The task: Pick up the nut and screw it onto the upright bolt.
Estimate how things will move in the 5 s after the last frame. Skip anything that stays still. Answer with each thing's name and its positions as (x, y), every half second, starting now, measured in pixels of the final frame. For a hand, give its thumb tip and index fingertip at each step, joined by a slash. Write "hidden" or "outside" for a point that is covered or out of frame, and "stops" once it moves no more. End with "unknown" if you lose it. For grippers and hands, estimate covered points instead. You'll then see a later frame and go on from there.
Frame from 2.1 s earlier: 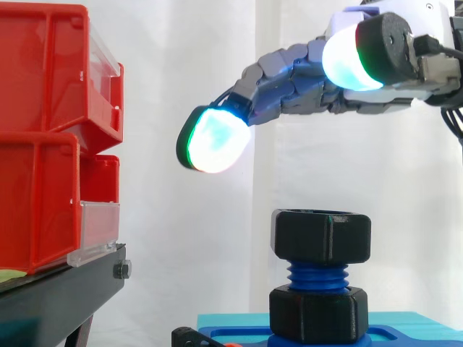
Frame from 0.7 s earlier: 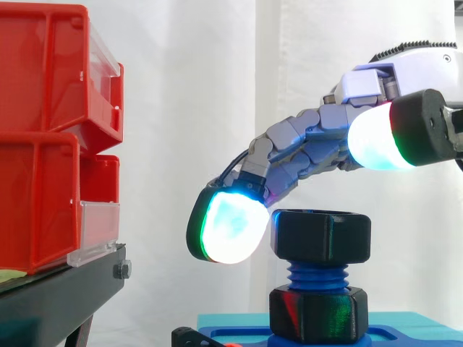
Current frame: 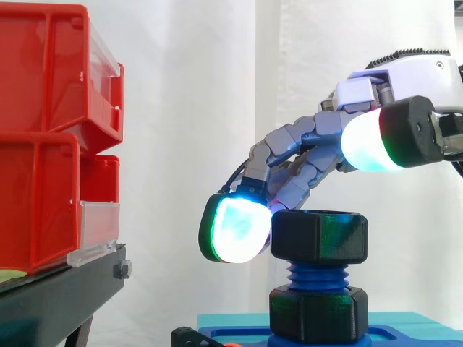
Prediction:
five-fingered robot hand: (343, 143)/(234, 261) (339, 144)/(251, 263) (336, 121)/(241, 240) (333, 87)/(211, 199) (347, 98)/(216, 215) (349, 108)/(221, 224) (352, 129)/(230, 241) (355, 150)/(243, 258) (351, 153)/(266, 261) (347, 145)/(298, 255) (329, 91)/(257, 199)

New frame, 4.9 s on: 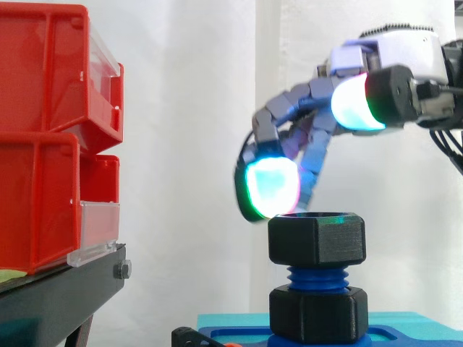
five-fingered robot hand: (333, 106)/(274, 216) (327, 65)/(219, 171) (338, 84)/(214, 194) (345, 106)/(219, 215) (344, 114)/(227, 221) (347, 124)/(237, 232) (349, 130)/(263, 248) (342, 126)/(303, 238) (331, 84)/(294, 201) (335, 53)/(233, 175) (346, 59)/(212, 189)

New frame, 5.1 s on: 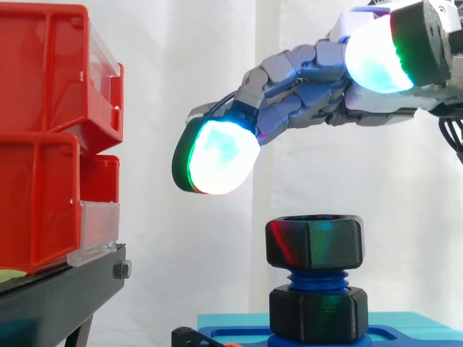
five-fingered robot hand: (347, 59)/(211, 192) (353, 80)/(228, 223) (351, 81)/(244, 236) (345, 82)/(265, 226) (344, 86)/(309, 211) (339, 77)/(318, 190) (347, 82)/(282, 199) (354, 86)/(246, 208) (363, 91)/(220, 218) (374, 106)/(229, 232) (378, 125)/(234, 243)

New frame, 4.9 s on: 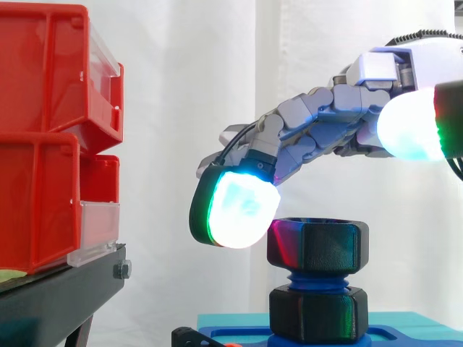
five-fingered robot hand: (378, 127)/(233, 246) (375, 115)/(240, 232) (374, 118)/(230, 222) (381, 125)/(228, 222) (386, 130)/(230, 226) (384, 135)/(233, 228) (388, 151)/(236, 238) (393, 174)/(241, 250) (386, 184)/(256, 254) (381, 188)/(315, 256) (362, 84)/(293, 183)

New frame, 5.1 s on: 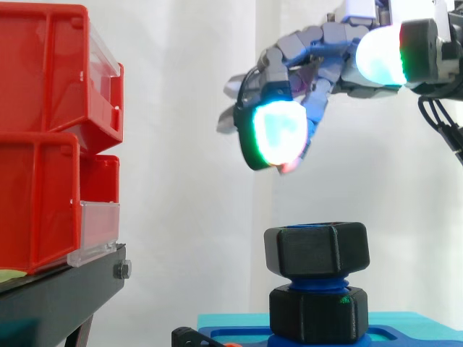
five-fingered robot hand: (357, 58)/(284, 164) (361, 41)/(207, 139) (373, 70)/(203, 178) (372, 98)/(203, 208) (364, 138)/(201, 245) (361, 157)/(205, 260) (359, 158)/(214, 257) (361, 163)/(229, 260) (363, 171)/(250, 266) (366, 178)/(270, 273) (362, 182)/(317, 276)

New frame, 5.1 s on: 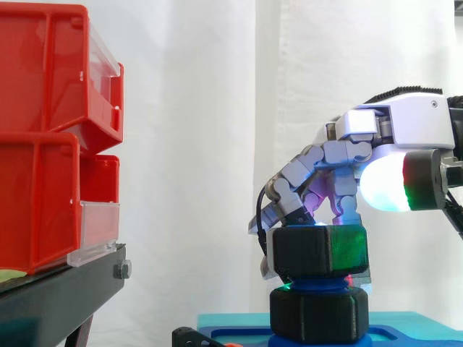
five-fingered robot hand: (361, 183)/(328, 276) (357, 156)/(328, 254) (354, 103)/(274, 208) (354, 105)/(230, 199) (368, 124)/(231, 249) (374, 123)/(232, 255) (372, 128)/(235, 257) (368, 134)/(241, 258) (363, 137)/(255, 258) (362, 148)/(290, 261) (365, 165)/(306, 264)

